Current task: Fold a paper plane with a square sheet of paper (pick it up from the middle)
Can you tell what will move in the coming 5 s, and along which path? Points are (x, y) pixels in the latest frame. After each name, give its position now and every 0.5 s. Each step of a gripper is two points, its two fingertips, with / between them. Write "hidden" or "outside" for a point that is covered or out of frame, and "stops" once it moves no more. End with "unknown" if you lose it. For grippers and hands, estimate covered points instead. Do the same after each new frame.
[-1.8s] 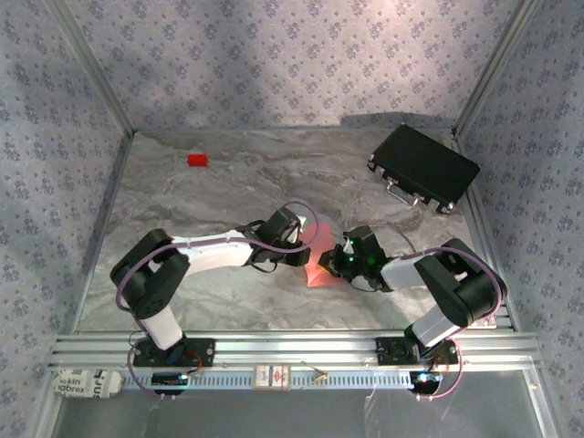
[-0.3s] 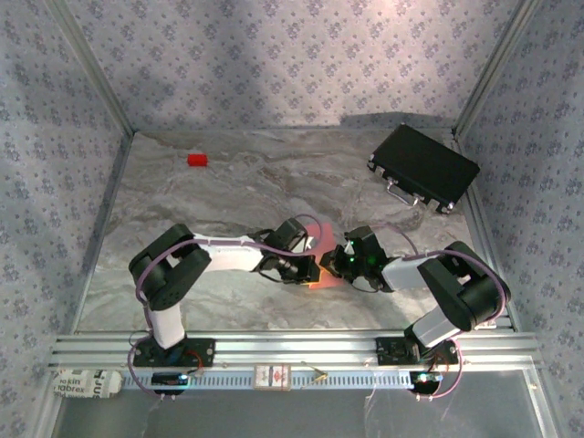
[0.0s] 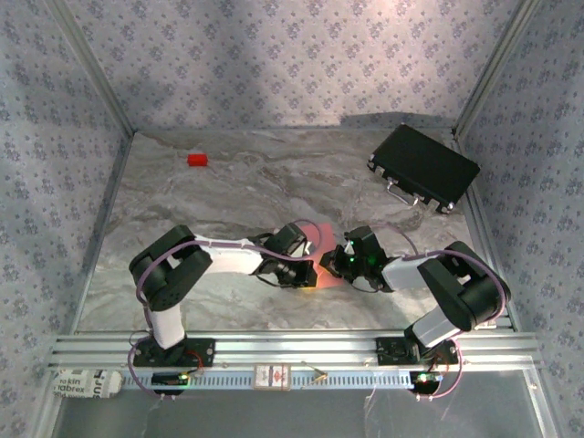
robot's left gripper: (314, 286)/(315, 286) (311, 289)/(312, 289) (317, 277)/(318, 277) (313, 279)/(313, 279) (312, 280)/(312, 280) (311, 280)/(312, 280) (311, 279)/(311, 279) (308, 278)/(308, 278) (308, 277)/(308, 277) (305, 276)/(307, 276) (322, 265)/(323, 265)
robot's right gripper: (320, 263)/(320, 263) (320, 264)/(320, 264) (320, 264)/(320, 264) (321, 265)/(321, 265) (318, 269)/(318, 269) (322, 268)/(322, 268) (319, 256)/(319, 257) (330, 253)/(330, 253) (326, 249)/(327, 250) (324, 258)/(324, 258) (324, 258)/(325, 258)

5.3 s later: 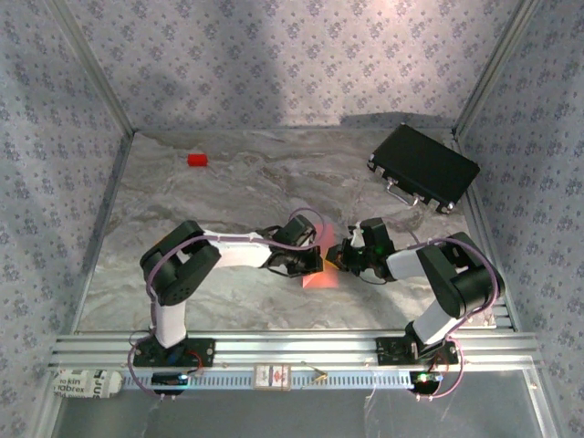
robot's left gripper: (321, 270)/(321, 270) (317, 273)/(319, 272) (321, 269)/(325, 268) (317, 267)/(319, 267) (311, 276)/(311, 276) (311, 279)/(312, 279) (312, 279)/(312, 279) (308, 285)/(309, 285) (311, 277)/(311, 277) stops

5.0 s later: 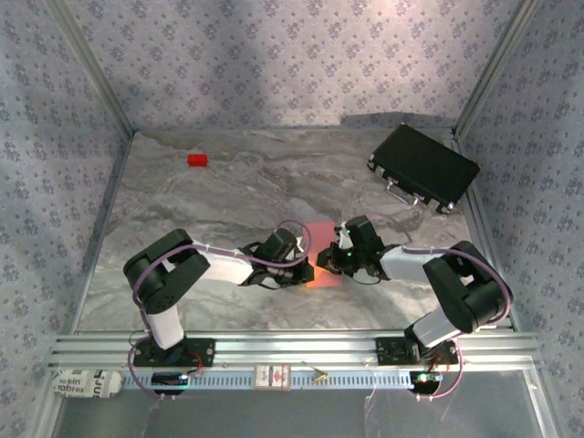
robot's left gripper: (314, 278)/(314, 278) (314, 278)/(314, 278) (314, 278)/(314, 278) (313, 265)/(318, 264) (316, 261)/(318, 260) (314, 267)/(315, 267) stops
robot's right gripper: (315, 263)/(316, 264) (327, 258)/(328, 258) (336, 242)/(337, 242) (334, 250)/(336, 251) (329, 267)/(334, 270) (329, 272)/(339, 278) (329, 273)/(339, 280) (325, 258)/(335, 266) (326, 253)/(335, 261) (327, 250)/(333, 255) (329, 252)/(330, 253)

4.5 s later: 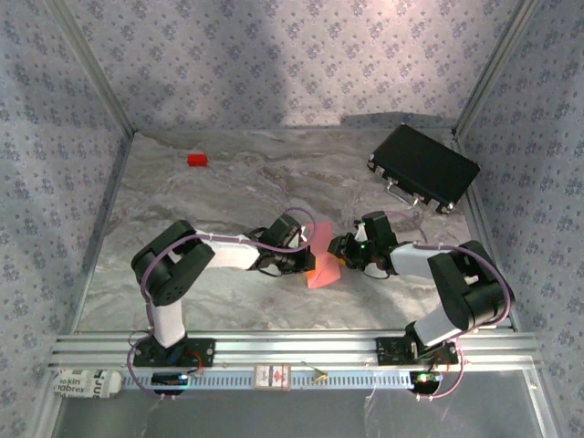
pink paper sheet: (321, 255) (326, 250) (331, 246) (354, 239) (337, 245) (313, 251) stops
robot's left gripper: (314, 267)/(315, 267) (314, 267)/(316, 267) (304, 253)/(313, 251) (277, 254)/(290, 252) (237, 246)/(249, 241) (234, 252)/(246, 246) (262, 257)/(272, 253) (277, 262)/(287, 257) (287, 263)/(298, 258) (295, 263)/(304, 259) (296, 263)/(304, 259)
robot's right gripper: (327, 250)/(333, 255) (329, 252)/(330, 253) (336, 242)/(336, 242) (357, 232)/(358, 232) (327, 238)/(329, 237) (294, 247)/(305, 244) (331, 261)/(334, 263) (323, 266)/(324, 267) stops

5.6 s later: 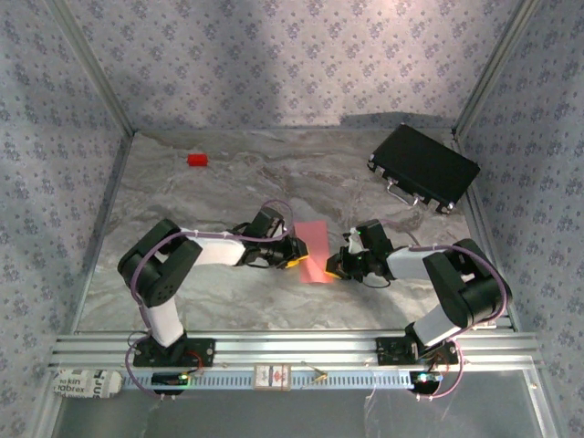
pink paper sheet: (313, 252) (314, 251) (313, 252) (312, 253) (307, 256) (302, 256) stops
robot's left gripper: (300, 260)/(307, 255) (302, 257)/(311, 251) (302, 255)/(309, 251) (303, 257)/(304, 256) (297, 261)/(298, 261) (291, 260)/(291, 260) stops
robot's right gripper: (325, 270)/(325, 270) (325, 270)/(325, 270) (325, 270)/(325, 270) (327, 265)/(328, 266) (324, 256)/(338, 261) (313, 265)/(332, 260) (299, 280)/(312, 266) (300, 280)/(312, 264) (298, 285)/(309, 268) (292, 296)/(302, 277) (288, 289)/(296, 275)

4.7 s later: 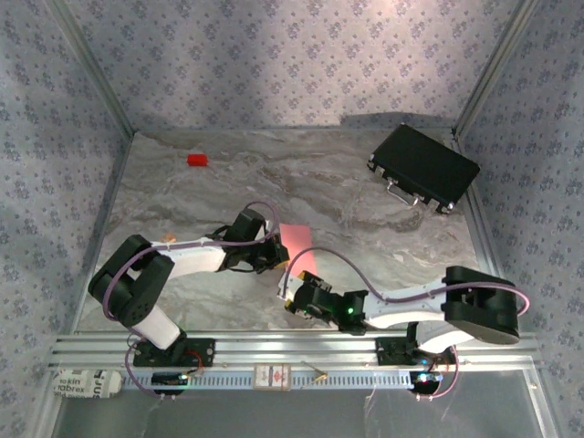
pink paper sheet: (298, 255) (298, 255) (298, 254) (298, 253) (295, 253) (295, 257) (294, 265) stops
robot's left gripper: (289, 260)/(289, 259) (289, 260)/(290, 259) (289, 259)/(290, 259) (287, 260)/(291, 258) (268, 259)/(278, 253) (274, 247)/(280, 244) (288, 239)/(291, 238) (294, 247)/(295, 246) stops
robot's right gripper: (290, 297)/(300, 278) (289, 286)/(295, 276) (291, 281)/(294, 278) (293, 279)/(293, 279) (295, 274)/(295, 274) (294, 278)/(294, 278) (289, 288)/(289, 288) (288, 286)/(288, 286) (294, 277)/(294, 276) (298, 274)/(298, 274) (302, 274)/(302, 274)

